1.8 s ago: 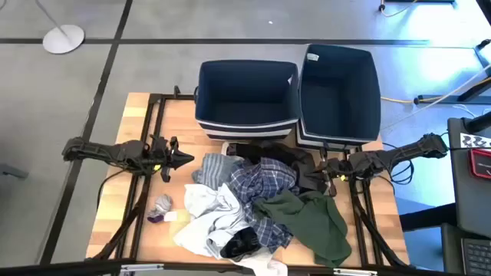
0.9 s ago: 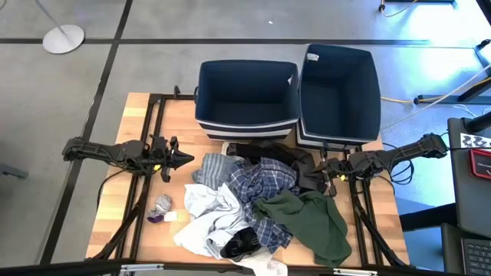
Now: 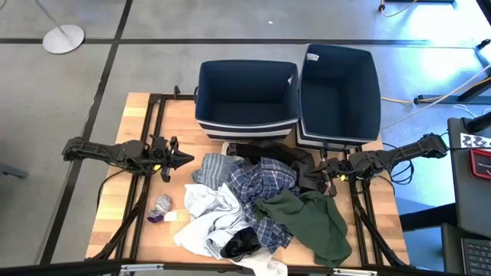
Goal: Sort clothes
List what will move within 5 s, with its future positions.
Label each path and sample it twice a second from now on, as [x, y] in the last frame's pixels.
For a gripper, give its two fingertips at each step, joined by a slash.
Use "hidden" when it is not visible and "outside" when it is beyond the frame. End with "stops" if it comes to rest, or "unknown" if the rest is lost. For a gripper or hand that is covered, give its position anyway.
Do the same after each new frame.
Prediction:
robot's left gripper: [194, 158]/[194, 158] [194, 158]/[194, 158] [194, 158]/[194, 158] [194, 158]/[194, 158] [192, 152]/[192, 152] stops
robot's right gripper: [304, 175]/[304, 175] [304, 172]/[304, 171] [304, 172]/[304, 171] [304, 169]/[304, 169] [305, 168]/[305, 167] [298, 171]/[298, 170] [290, 201]/[290, 200] [287, 210]/[286, 208] [292, 219]/[291, 203] [290, 225]/[289, 208] [283, 212]/[284, 205]

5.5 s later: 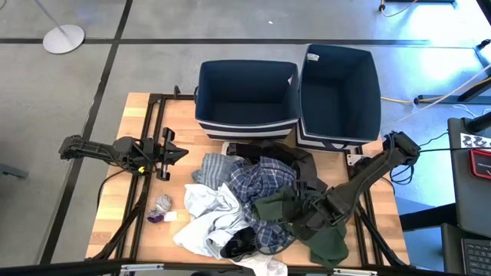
dark green garment: [309, 222] [305, 196] [300, 170] [295, 144] [319, 115] [342, 86] [341, 88] [334, 98] [328, 106] [326, 109] [325, 110]
robot's right gripper: [284, 207]/[284, 206] [285, 184]/[285, 183] [293, 153]/[294, 152] [307, 117]/[308, 115] [334, 67]/[336, 65] [367, 38]/[369, 37] [360, 45]/[362, 44] [345, 66]/[346, 65] [328, 89]/[329, 88] [320, 97]/[329, 91] [313, 106]/[324, 98]

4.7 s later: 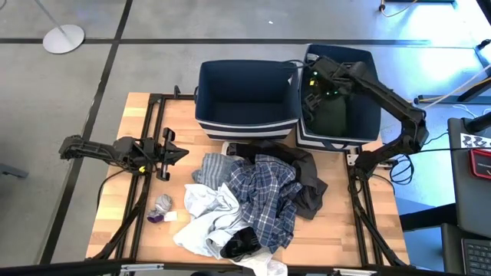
blue plaid shirt: [266, 199] [266, 199] [266, 199] [266, 199] [266, 199] [266, 199] [266, 199] [266, 198] [267, 196] [268, 193] [273, 181]
robot's right gripper: [316, 98]/[328, 91] [305, 117]/[315, 107] [291, 149]/[297, 133] [282, 171]/[284, 154] [284, 188]/[283, 172] [268, 188]/[267, 172] [262, 189]/[260, 174] [259, 190]/[257, 176] [258, 181]/[258, 177] [258, 174]/[258, 174] [269, 155]/[269, 155]

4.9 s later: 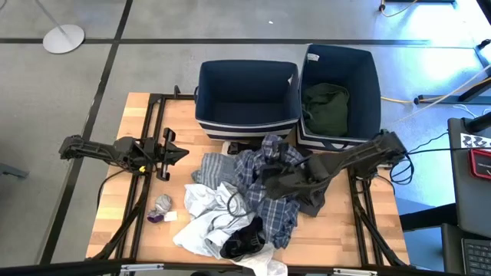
blue plaid shirt: [271, 186] [281, 159] [297, 119] [316, 94] [317, 95] [308, 109] [306, 114] [304, 119] [303, 122] stops
robot's right gripper: [265, 162]/[265, 161] [291, 126]/[291, 125] [329, 79]/[330, 77] [361, 46]/[363, 45] [363, 42]/[365, 41] [343, 60]/[345, 59] [342, 79]/[344, 79] [333, 90]/[334, 89] [329, 106]/[330, 106] [328, 112]/[334, 107] [324, 98]/[335, 91]

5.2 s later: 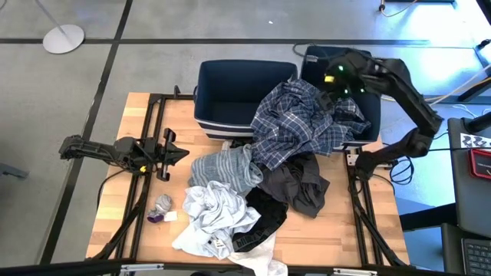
blue plaid shirt: [303, 123] [303, 123] [303, 123] [303, 122] [304, 121] [304, 120] [306, 116] [313, 111] [322, 113] [324, 117] [325, 118]
robot's right gripper: [320, 97]/[331, 90] [306, 140]/[310, 126] [292, 168]/[292, 153] [289, 161]/[289, 148] [282, 145]/[284, 134] [285, 132]/[286, 131] [301, 102]/[301, 102] [331, 74]/[331, 74] [337, 95]/[337, 95] [328, 115]/[329, 115] [331, 116]/[337, 113]

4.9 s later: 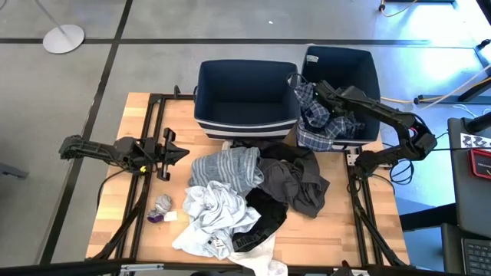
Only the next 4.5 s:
blue plaid shirt: [325, 118] [325, 117] [325, 117] [325, 117] [325, 117] [325, 117] [325, 117] [325, 117] [325, 106] [328, 101]
robot's right gripper: [328, 117]/[331, 116] [338, 111]/[349, 104] [334, 101]/[344, 94] [318, 136]/[323, 126] [324, 152]/[329, 140] [323, 157]/[327, 144] [322, 156]/[324, 143] [321, 147]/[322, 145] [325, 115]/[325, 115] [346, 83]/[346, 82]

